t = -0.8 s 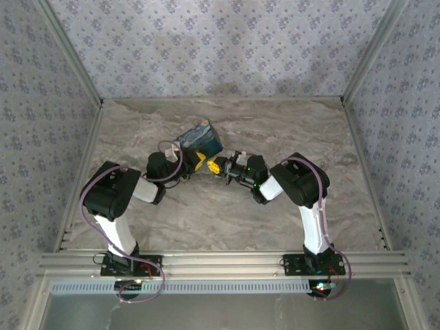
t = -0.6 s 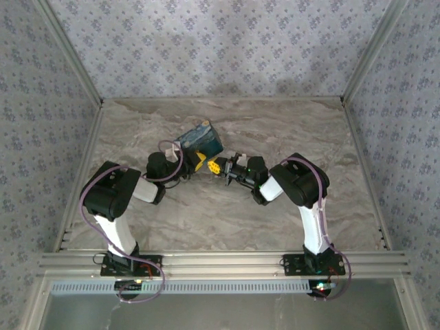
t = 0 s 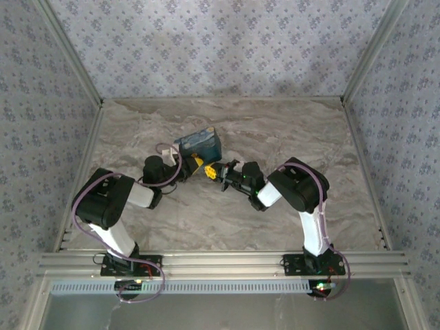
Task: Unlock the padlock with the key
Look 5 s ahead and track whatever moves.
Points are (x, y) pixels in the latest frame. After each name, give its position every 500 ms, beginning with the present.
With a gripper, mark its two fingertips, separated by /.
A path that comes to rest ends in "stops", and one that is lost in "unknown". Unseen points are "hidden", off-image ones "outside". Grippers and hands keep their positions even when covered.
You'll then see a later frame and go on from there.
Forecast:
blue Starry Night tin box: (199, 147) (203, 149) (207, 152) stops
small blue padlock with key: (206, 171) (214, 174) (215, 176) (215, 176) hidden hidden hidden hidden hidden hidden hidden
robot's left gripper: (202, 162)/(202, 162) (207, 165)/(207, 164) (208, 168)/(208, 168) (209, 166)/(209, 166) (209, 166)/(209, 166) (209, 165)/(209, 165) (209, 166)/(210, 166) (209, 172)/(209, 172) stops
robot's right gripper: (207, 166)/(207, 167) (223, 163)/(223, 171) (227, 173)/(232, 176) (214, 179)/(222, 176) (207, 175)/(215, 170) (207, 174)/(213, 169) (209, 174)/(212, 172) (207, 181)/(212, 179) (211, 183)/(217, 180) (212, 178)/(213, 177) (209, 178)/(214, 175)

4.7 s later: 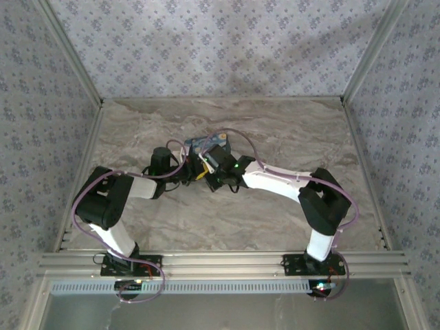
robot's left gripper: (208, 169)/(209, 169) (209, 169)/(209, 169) (208, 170)/(209, 170) (205, 178)/(208, 174) (196, 174)/(200, 169) (172, 170)/(180, 163) (178, 159)/(186, 153) (186, 157)/(193, 152) (181, 157)/(188, 151) (179, 163)/(187, 157) (176, 168)/(186, 161)
robot's right gripper: (211, 178)/(212, 177) (209, 178)/(213, 176) (210, 178)/(211, 177) (211, 184)/(212, 184) (215, 188)/(215, 188) (215, 186)/(215, 185) (214, 184)/(214, 184) (209, 181)/(209, 181) (212, 183)/(213, 183) (250, 174)/(250, 174) (263, 182)/(263, 182)

